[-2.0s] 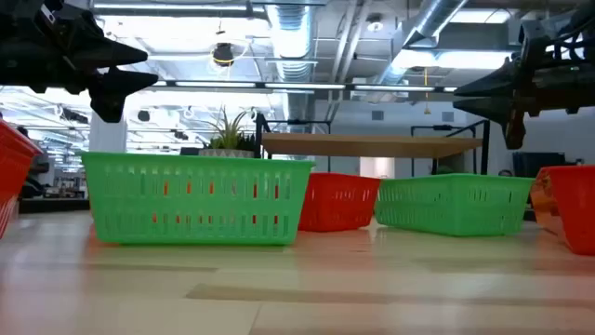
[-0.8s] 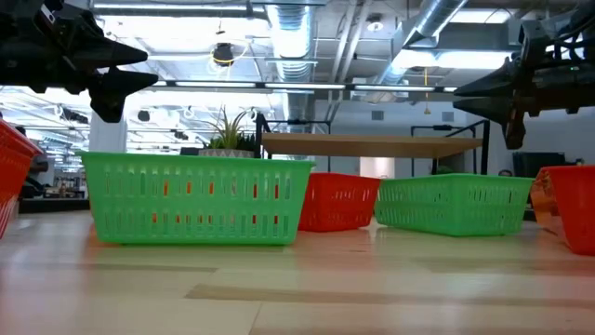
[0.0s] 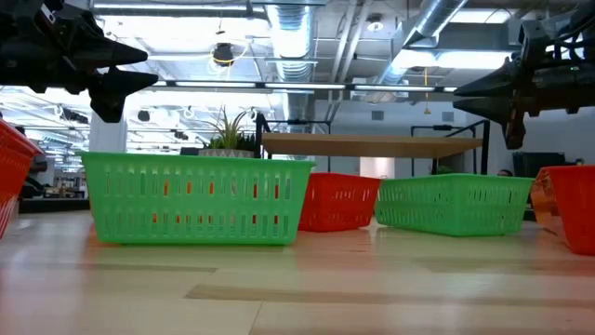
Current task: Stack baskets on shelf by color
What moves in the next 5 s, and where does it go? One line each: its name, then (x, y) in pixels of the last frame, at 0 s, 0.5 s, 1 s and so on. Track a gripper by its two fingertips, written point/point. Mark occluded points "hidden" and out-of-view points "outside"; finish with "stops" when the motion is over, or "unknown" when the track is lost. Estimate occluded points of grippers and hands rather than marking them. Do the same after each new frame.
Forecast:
green plastic basket: (454, 204) (454, 204) (454, 204) (454, 204) (454, 204) (454, 204) (454, 204) (454, 204) (454, 204) (456, 204) (453, 181)
robot's left gripper: (156, 80)/(147, 60) (158, 85)/(152, 60) (161, 61)/(156, 35) (152, 40)/(147, 16) (156, 19)/outside (172, 9)/outside (177, 10)/outside (178, 12)/outside (178, 12)/outside (179, 15)/outside (179, 19)/outside
robot's right gripper: (453, 98)/(453, 110) (453, 98)/(453, 110) (452, 94)/(453, 107) (457, 57)/(454, 72) (488, 32)/(492, 43) (536, 85)/(540, 89) (491, 84)/(502, 95) (464, 133)/(480, 137) (460, 188)/(480, 186) (463, 203)/(480, 204) (464, 191)/(465, 192)

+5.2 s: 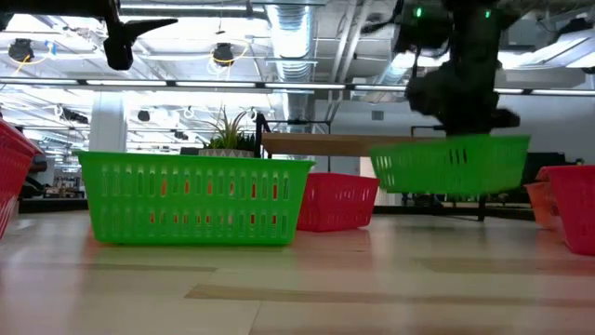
green plastic basket: (450, 166) (386, 27) (338, 72) (305, 107) (304, 114) (305, 118) (305, 118) (305, 118) (299, 118) (292, 118) (292, 118)
robot's right gripper: (459, 165)/(459, 165) (387, 57)/(387, 57) (330, 98)/(330, 98) (324, 115)/(325, 116) (324, 121)/(328, 123) (322, 120)/(331, 124) (323, 99)/(339, 107) (346, 118)/(357, 119) (335, 114)/(345, 116) (326, 111)/(336, 114) (338, 98)/(348, 101)

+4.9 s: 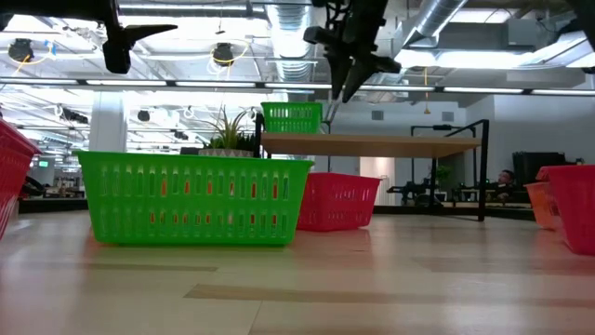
robot's right gripper: (338, 100)/(348, 103) (335, 109)/(344, 111) (327, 116)/(336, 118) (325, 124)/(334, 127) (340, 113)/(349, 115) (341, 70)/(348, 76) (247, 88)/(260, 102) (228, 128)/(234, 139) (221, 172)/(228, 178) (240, 180)/(241, 184) (246, 183)/(245, 184)

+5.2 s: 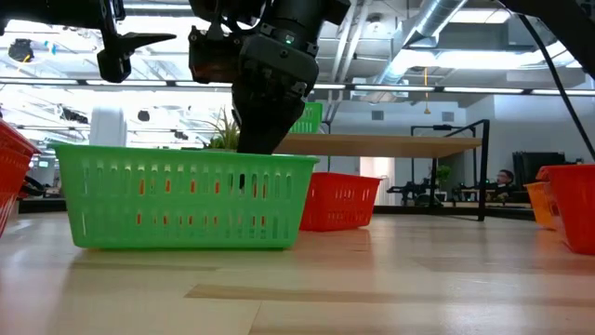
green plastic basket: (183, 198) (234, 112) (261, 80) (283, 61) (321, 44) (320, 49) (298, 69) (300, 87) (300, 87) (291, 90) (295, 92)
robot's right gripper: (248, 183)/(248, 183) (278, 93)/(278, 93) (319, 16)/(319, 16) (312, 45)/(312, 46) (349, 24)/(349, 24) (342, 58)/(342, 58) (316, 68)/(316, 68) (325, 83)/(325, 84) (325, 84)/(326, 85) (313, 88)/(314, 90) (318, 87)/(319, 89)

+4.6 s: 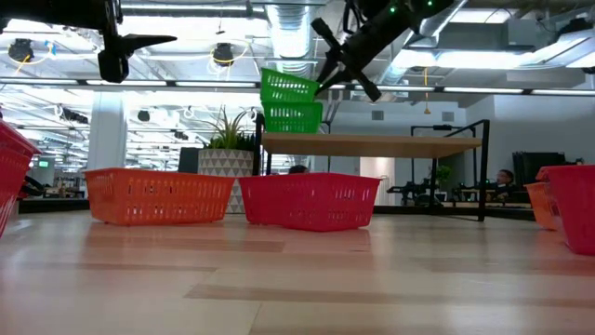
green plastic basket: (289, 90) (297, 92) (298, 95) (298, 101) (299, 107) (301, 112) (300, 114) (295, 114) stops
robot's left gripper: (178, 37)/(177, 1) (178, 37)/(177, 1) (178, 37)/(177, 1) (178, 37)/(177, 1) (178, 37)/(177, 1) (177, 39)/(177, 3) (178, 40)/(178, 5) (178, 40)/(178, 5) (173, 22)/outside outside outside
robot's right gripper: (313, 89)/(315, 91) (321, 91)/(322, 93) (322, 93)/(324, 95) (320, 90)/(327, 98) (320, 79)/(330, 89) (343, 101)/(352, 107) (331, 113)/(341, 119) (327, 110)/(336, 116) (330, 95)/(339, 102) (371, 65)/(380, 73) (370, 81)/(378, 88)

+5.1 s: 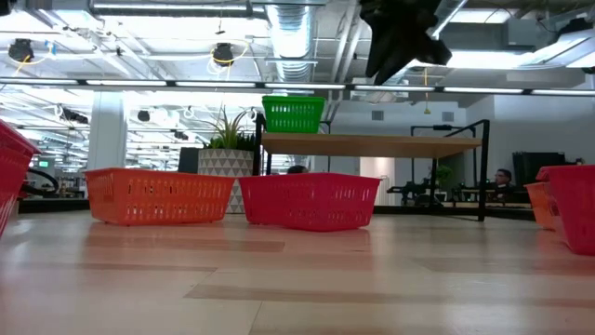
green plastic basket: hidden hidden hidden hidden (70, 43) (199, 13) (242, 13) (261, 12) (279, 12) (286, 17) (293, 8)
red plastic basket: (13, 172) (23, 178) (33, 185) (43, 191) (84, 195) stops
robot's left gripper: outside outside outside outside (47, 67)/(47, 67) (183, 24)/(183, 24) (224, 17)/(224, 17) (239, 21)/(239, 21) (259, 18)/(259, 18) (263, 17)/(263, 17) (257, 0)/outside
robot's right gripper: (369, 78)/(378, 85) (373, 69)/(382, 77) (377, 62)/(386, 72) (378, 59)/(387, 69) (369, 42)/(380, 54) outside outside outside outside/(322, 4) (318, 5)/(319, 6) (317, 9)/(317, 9)

